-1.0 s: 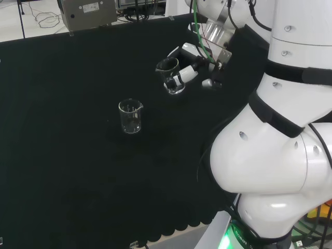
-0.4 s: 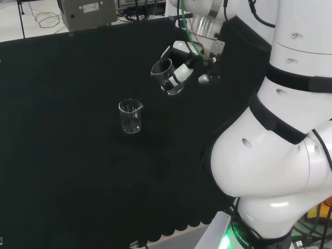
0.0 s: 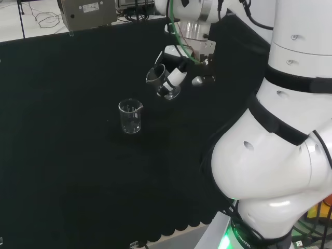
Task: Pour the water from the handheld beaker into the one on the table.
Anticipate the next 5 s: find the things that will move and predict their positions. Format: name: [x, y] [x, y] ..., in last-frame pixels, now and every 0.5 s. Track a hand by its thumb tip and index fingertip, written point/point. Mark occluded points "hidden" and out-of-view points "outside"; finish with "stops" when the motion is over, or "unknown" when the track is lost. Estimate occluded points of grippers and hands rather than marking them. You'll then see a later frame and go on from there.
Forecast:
clear glass beaker: [163, 82] [162, 86] [161, 87] [158, 88] [155, 90] [152, 91] [150, 91] [149, 90] stops
white robot hand: [161, 93]/[156, 68] [160, 98]/[153, 72] [159, 99]/[151, 73] [156, 101]/[147, 76] [154, 103]/[143, 79] [151, 104]/[140, 81] [150, 103]/[139, 82] [150, 102]/[139, 82] [149, 102]/[138, 83] [149, 103]/[137, 84] [148, 104]/[137, 86]

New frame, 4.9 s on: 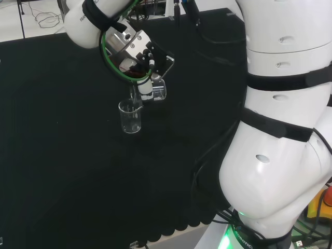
white robot hand: [148, 104]/[137, 86] [147, 103]/[136, 86] [146, 103]/[135, 86] [144, 102]/[133, 85] [143, 101]/[132, 85] [142, 101]/[131, 86] [141, 101]/[131, 86] [141, 102]/[130, 86] [141, 102]/[130, 86] [142, 101]/[131, 86] [144, 101]/[133, 84]

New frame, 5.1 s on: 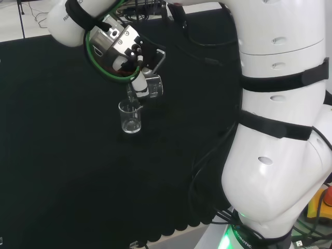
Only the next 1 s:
clear glass beaker: [145, 88] [146, 85] [150, 80]
white robot hand: [144, 101]/[133, 84] [145, 97]/[134, 78] [150, 93]/[137, 69]

